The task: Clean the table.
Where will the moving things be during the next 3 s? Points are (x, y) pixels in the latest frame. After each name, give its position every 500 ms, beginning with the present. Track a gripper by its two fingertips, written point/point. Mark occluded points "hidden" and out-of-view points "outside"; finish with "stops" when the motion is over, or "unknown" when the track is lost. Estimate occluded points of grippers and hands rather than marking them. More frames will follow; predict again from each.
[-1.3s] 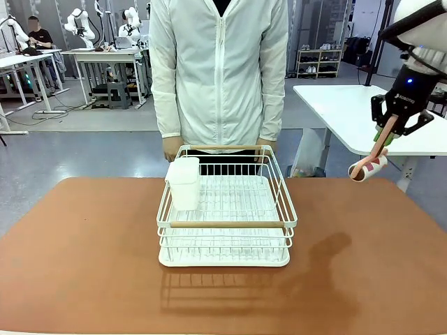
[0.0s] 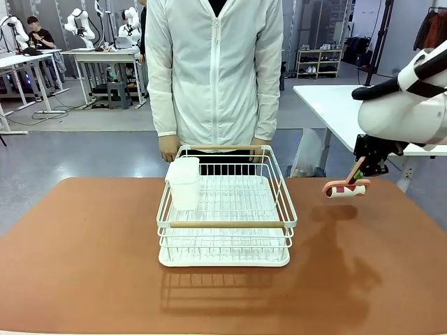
pink lint roller: (347, 185) (347, 192) (347, 199) (350, 206) stops
robot's right gripper: (357, 177)/(355, 172) (357, 189)/(354, 181) (368, 203)/(358, 181) (379, 208)/(364, 184) stops

